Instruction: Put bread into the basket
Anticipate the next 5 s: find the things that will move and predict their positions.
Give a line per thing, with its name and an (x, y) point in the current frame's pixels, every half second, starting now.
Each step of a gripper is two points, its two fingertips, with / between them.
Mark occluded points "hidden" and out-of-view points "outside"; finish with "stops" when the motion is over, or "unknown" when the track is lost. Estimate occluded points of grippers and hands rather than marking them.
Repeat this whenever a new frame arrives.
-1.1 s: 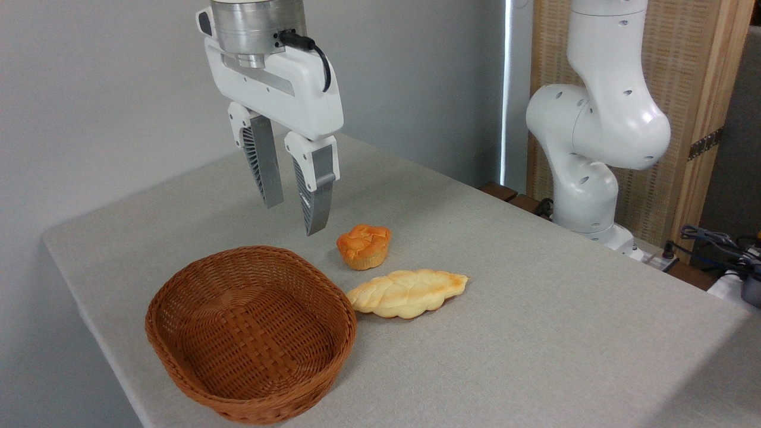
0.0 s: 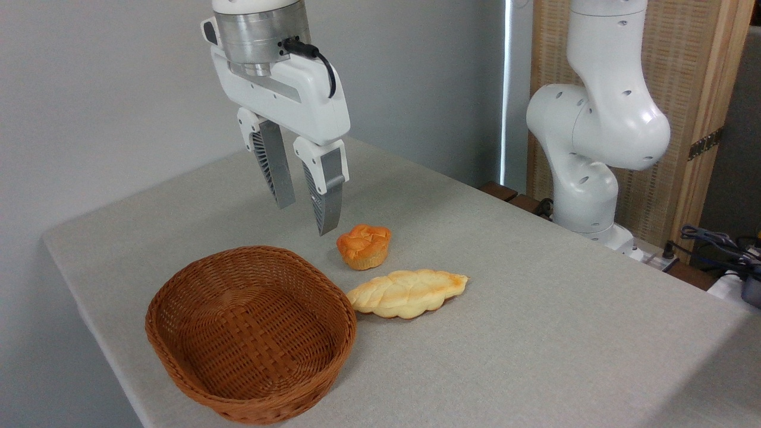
robot gripper: (285, 206)/(327, 233) (296, 208)/(335, 235) (323, 208)/(357, 235) (332, 212)/(363, 239) (341, 215)/(369, 243) (350, 219)/(375, 246) (350, 222)/(373, 251) (353, 228)/(376, 256) (348, 232)/(370, 260) (352, 239)/(367, 257) (345, 230)/(359, 245)

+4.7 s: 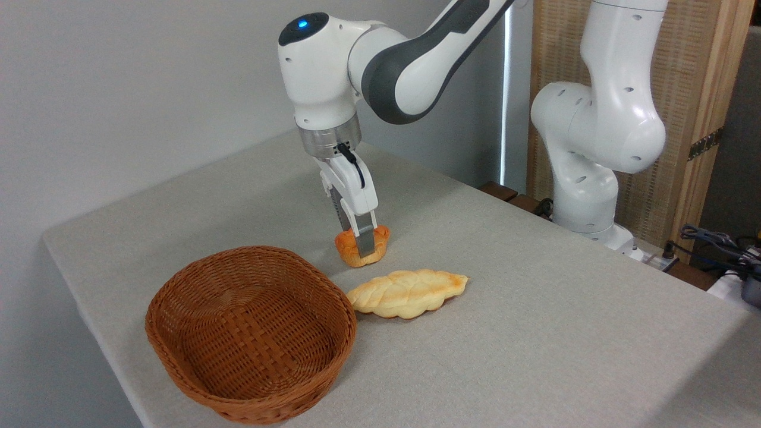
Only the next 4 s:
orange muffin-shaped bread: (361, 245) (350, 228) (339, 211) (278, 218) (232, 250) (234, 293) (253, 353) (252, 345) (252, 345)
robot gripper: (353, 241)/(366, 256) (340, 223)/(354, 237) (327, 205)/(341, 219) (266, 211)/(280, 226) (223, 243)/(233, 259) (217, 253)/(231, 279) (215, 252)/(230, 281) (230, 206)/(257, 237) (276, 197)/(317, 225)

